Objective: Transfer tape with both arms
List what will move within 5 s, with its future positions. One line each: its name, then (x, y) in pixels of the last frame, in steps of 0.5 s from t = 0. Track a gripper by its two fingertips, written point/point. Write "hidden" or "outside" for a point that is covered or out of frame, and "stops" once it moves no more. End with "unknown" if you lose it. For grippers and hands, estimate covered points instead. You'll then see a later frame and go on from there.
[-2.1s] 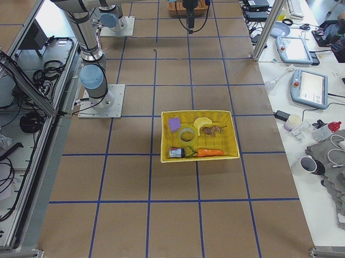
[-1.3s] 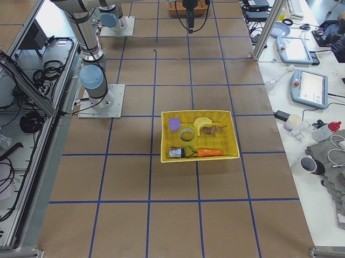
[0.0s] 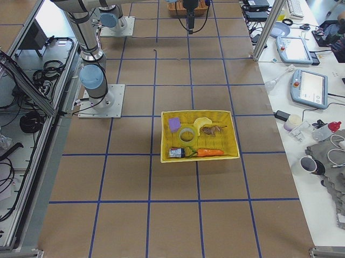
yellow tape roll: (187, 135) (187, 135) (187, 135) (187, 135) (187, 135) (187, 135) (187, 135) (187, 135) (188, 131) (189, 125) (191, 111)
robot's right gripper: (189, 24)/(191, 34) (189, 24)/(190, 34) (189, 24)/(190, 34) (189, 23)/(191, 33) (190, 27)/(192, 36) (197, 53)/(202, 63) (192, 90)/(200, 103) (188, 122)/(200, 133) (191, 134)/(204, 143) (195, 138)/(199, 141) (196, 124)/(199, 127)

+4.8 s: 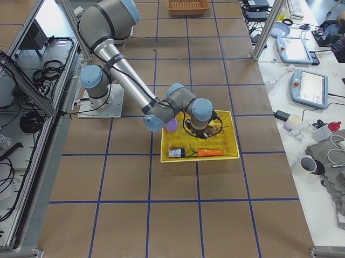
yellow tape roll: (190, 122) (193, 97) (196, 72) (186, 62) (176, 53) (173, 54) (171, 56) stops
robot's left gripper: outside outside outside outside outside outside outside outside/(181, 6) (177, 21)/(179, 29) (171, 35)/(173, 43) (168, 42)/(170, 49)
robot's right gripper: (195, 133)/(198, 136) (200, 108)/(203, 111) (201, 76)/(202, 78) (191, 60)/(191, 62) (175, 56)/(175, 58) (170, 57)/(170, 61) (181, 47)/(180, 56) (192, 32)/(191, 41) (191, 19)/(194, 29) (195, 23)/(197, 34) (195, 26)/(196, 37)

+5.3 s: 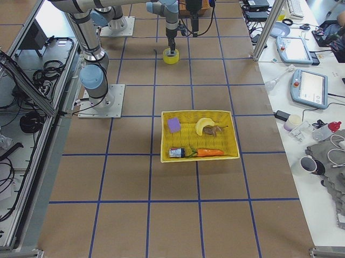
robot's left gripper: (169, 46)/(171, 53) (170, 50)/(171, 52) (178, 37)/(178, 39) (186, 6)/(186, 8) outside outside outside outside outside outside outside

